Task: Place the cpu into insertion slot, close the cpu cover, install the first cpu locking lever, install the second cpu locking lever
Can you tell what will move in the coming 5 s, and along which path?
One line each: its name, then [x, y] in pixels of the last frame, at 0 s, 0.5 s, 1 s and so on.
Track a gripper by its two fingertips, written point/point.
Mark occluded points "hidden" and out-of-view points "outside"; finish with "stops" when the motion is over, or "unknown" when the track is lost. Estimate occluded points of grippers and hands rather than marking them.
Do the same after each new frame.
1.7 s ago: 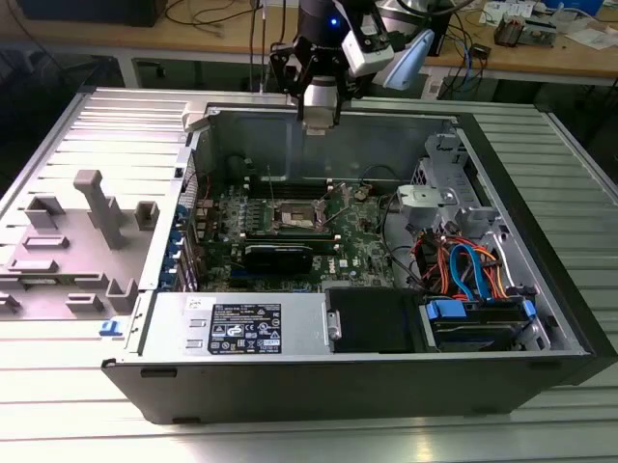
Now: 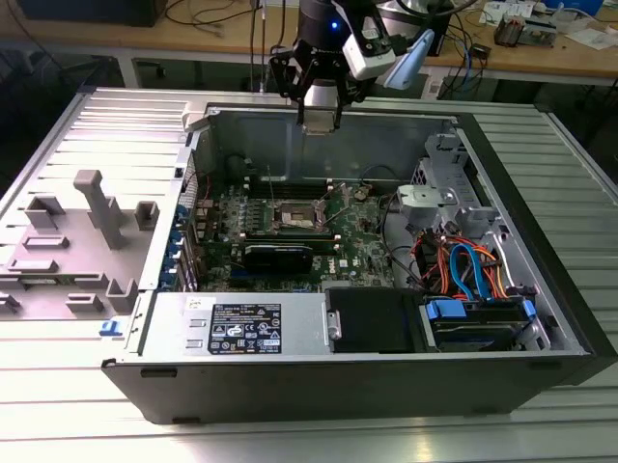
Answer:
silver CPU chip: [319, 122] [319, 123] [319, 124] [319, 124] [319, 126] [319, 128] [320, 131] stops
gripper: [333, 124]/[302, 122] [333, 125]/[302, 123] [333, 126]/[302, 124] [334, 127]/[303, 124] [335, 129]/[303, 125] [335, 132]/[304, 128] stops

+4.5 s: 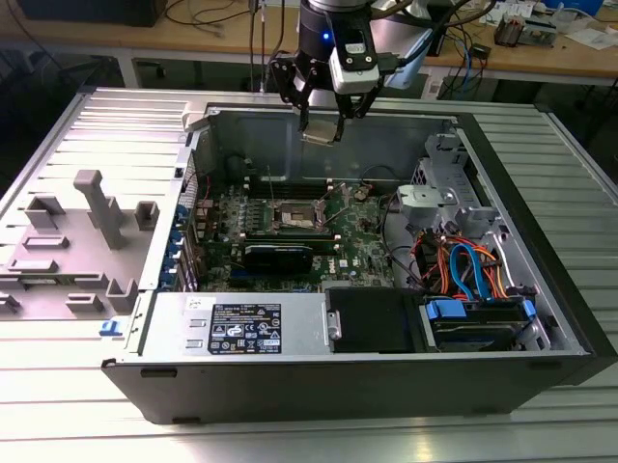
gripper: [336, 136]/[306, 129] [336, 137]/[306, 130] [336, 139]/[306, 132] [337, 141]/[307, 133] [337, 143]/[307, 134] [337, 147]/[308, 138] stops

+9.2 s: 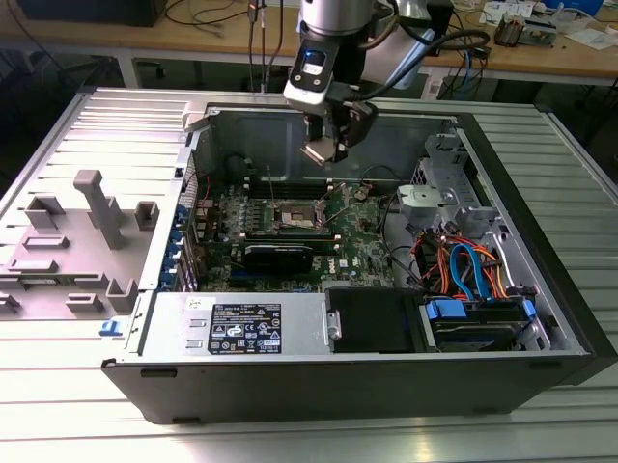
gripper: [337, 159]/[316, 143] [337, 160]/[317, 143] [337, 160]/[317, 143] [337, 162]/[317, 145] [337, 163]/[317, 146] [336, 165]/[319, 147] [336, 167]/[320, 148] [335, 169]/[321, 150] [333, 171]/[323, 152] [332, 174]/[324, 154] [330, 177]/[324, 156]

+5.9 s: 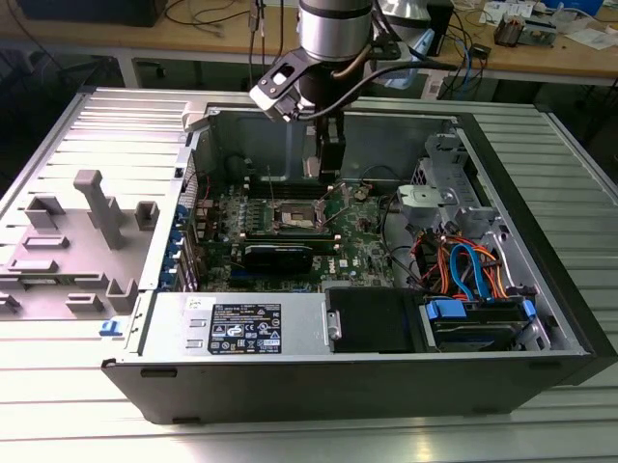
silver CPU chip: [321, 166] [319, 167] [318, 169] [316, 170] [316, 172] [315, 173] [314, 176] [314, 180] stops
gripper: [324, 182]/[322, 161] [320, 182]/[318, 162] [319, 183]/[317, 162] [319, 184]/[317, 164] [319, 185]/[317, 165] [319, 187]/[317, 166] [319, 190]/[317, 169] stops

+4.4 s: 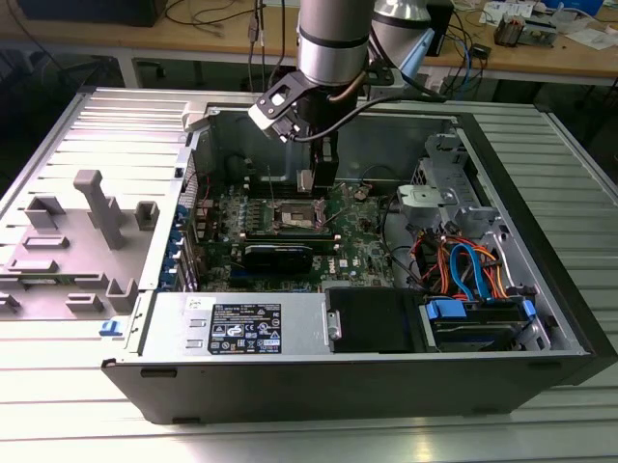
silver CPU chip: [314, 180] [314, 181] [314, 182] [314, 183] [313, 184] [313, 186] [312, 187] [312, 192] stops
gripper: [318, 194]/[316, 173] [318, 194]/[316, 173] [318, 194]/[316, 174] [318, 195]/[316, 174] [318, 199]/[316, 178] [317, 200]/[315, 179] [316, 201]/[314, 181] [315, 207]/[313, 187] stops

